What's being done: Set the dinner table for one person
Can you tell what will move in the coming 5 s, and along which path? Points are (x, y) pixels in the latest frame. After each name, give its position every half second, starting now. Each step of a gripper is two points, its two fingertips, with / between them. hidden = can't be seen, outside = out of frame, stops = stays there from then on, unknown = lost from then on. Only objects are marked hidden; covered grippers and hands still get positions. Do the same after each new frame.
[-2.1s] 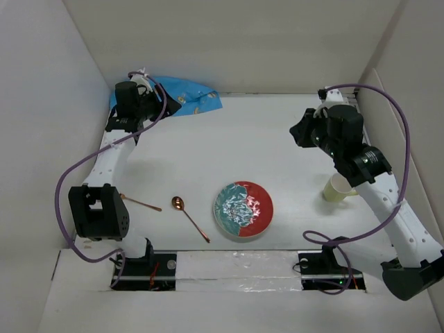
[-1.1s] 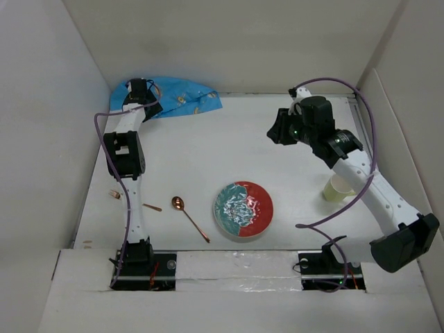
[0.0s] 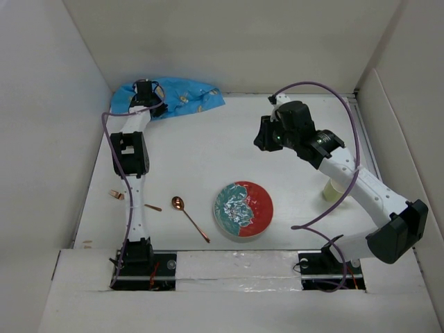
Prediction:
blue patterned placemat: (171, 98) (184, 97) (204, 107) (193, 136) (192, 137) (199, 126) (234, 83) (250, 125) (252, 128) (251, 126) (249, 121)
robot's left gripper: (166, 110)/(168, 109) (179, 76)/(181, 75) (167, 54)/(168, 54) (180, 86)/(181, 85) (179, 89)/(180, 88) (180, 87)/(181, 87) (167, 46)/(168, 46) (174, 125)/(179, 123) (203, 151)/(216, 147) (229, 151)/(241, 145) (239, 147)/(240, 146)
robot's right gripper: (254, 142)/(258, 141) (252, 135)/(264, 133) (253, 126)/(272, 128) (230, 143)/(240, 143) (223, 158)/(234, 157) (223, 145)/(223, 145) (260, 57)/(260, 57) (266, 159)/(266, 159) (272, 135)/(272, 135) (273, 115)/(273, 115) (271, 112)/(271, 112)

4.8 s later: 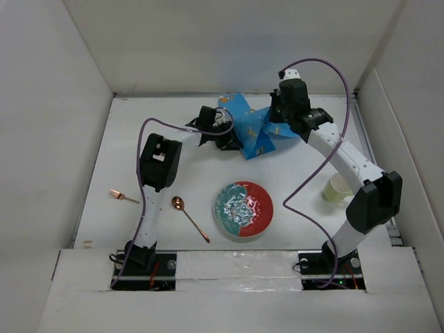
blue patterned placemat: (254, 126) (240, 113) (216, 121) (227, 146) (232, 148) (233, 148) (228, 140) (224, 113) (230, 127) (232, 139) (232, 146)
robot's left gripper: (239, 148)/(243, 146) (199, 102)/(200, 101) (166, 99)/(178, 96) (163, 162)/(175, 158) (183, 155)/(189, 152) (192, 155)/(197, 153) (191, 127)/(192, 127) (155, 54)/(157, 53) (165, 151)/(166, 151) (169, 169)/(171, 169) (168, 176)/(174, 174)
robot's right gripper: (271, 112)/(271, 112) (268, 110)/(268, 110) (265, 119)/(265, 119) (274, 152)/(274, 152) (274, 153)/(274, 153) (273, 153)/(273, 153) (277, 128)/(277, 128) (295, 70)/(295, 70) (278, 158)/(278, 158) (279, 166)/(279, 166) (275, 177)/(284, 177)

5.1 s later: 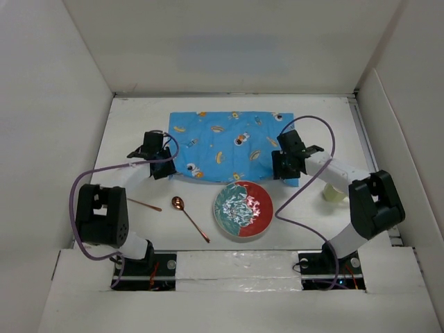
red and teal plate: (243, 209) (243, 209) (243, 209) (238, 207) (232, 157) (228, 139) (228, 144) stops
pale green mug: (339, 188) (339, 188) (339, 188) (339, 188) (339, 188) (339, 188) (339, 188) (339, 188) (338, 189) (337, 190) (327, 135)
robot's left gripper: (167, 175)/(174, 172) (166, 155)/(168, 154) (173, 155)/(179, 153) (174, 148)/(180, 146) (177, 137)/(185, 134) (180, 142)/(188, 139) (181, 145)/(189, 143) (186, 149)/(187, 149) (198, 161)/(202, 161) (201, 162)/(207, 163) (202, 163)/(208, 163)
robot's right gripper: (276, 178)/(286, 177) (276, 194)/(280, 194) (265, 210)/(270, 212) (260, 206)/(260, 206) (252, 148)/(252, 148) (247, 140)/(247, 140) (246, 147)/(250, 151) (266, 135)/(266, 135) (329, 170)/(336, 174) (328, 180)/(328, 180) (320, 125)/(320, 125)

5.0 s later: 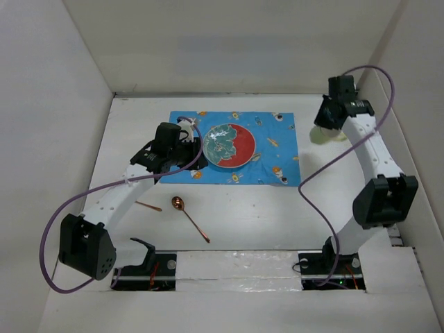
pale green mug: (326, 132) (287, 112) (286, 119) stops
copper spoon: (189, 219) (189, 219) (189, 219) (189, 219) (189, 219) (189, 219) (187, 219) (213, 199) (262, 154) (266, 145) (265, 146)
robot's left gripper: (202, 163)/(208, 163) (200, 162)/(207, 163) (200, 160)/(206, 161) (201, 149)/(202, 149) (176, 110)/(179, 109) (160, 120)/(164, 118) (161, 125)/(165, 123) (155, 124)/(161, 122) (167, 147)/(174, 144) (151, 181)/(158, 175) (136, 196)/(141, 188)
robot's right gripper: (319, 125)/(319, 125) (281, 105)/(281, 105) (278, 114)/(279, 114) (280, 106)/(280, 106) (211, 172)/(212, 171) (188, 221)/(193, 216) (184, 217)/(185, 217) (208, 199)/(208, 199) (262, 148)/(262, 148) (266, 142)/(266, 142) (262, 142)/(270, 143)

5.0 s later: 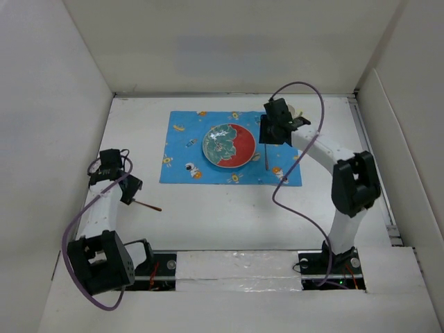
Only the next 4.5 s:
copper fork: (135, 201) (135, 201) (135, 201) (136, 192) (168, 155) (197, 139) (186, 146) (190, 146) stops
robot's left gripper: (133, 198)/(138, 189) (127, 205)/(132, 195) (129, 207)/(133, 199) (130, 198)/(131, 196) (178, 114)/(180, 113) (195, 142)/(197, 142) (186, 141)/(188, 141) (190, 140)/(192, 140) (189, 138)/(194, 138) (139, 87)/(170, 77)
robot's right gripper: (262, 140)/(270, 141) (244, 149)/(252, 148) (238, 156)/(245, 154) (244, 153)/(251, 151) (261, 153)/(269, 152) (278, 159)/(286, 159) (279, 168)/(287, 168) (276, 170)/(284, 170) (279, 161)/(281, 161) (314, 115)/(326, 118)

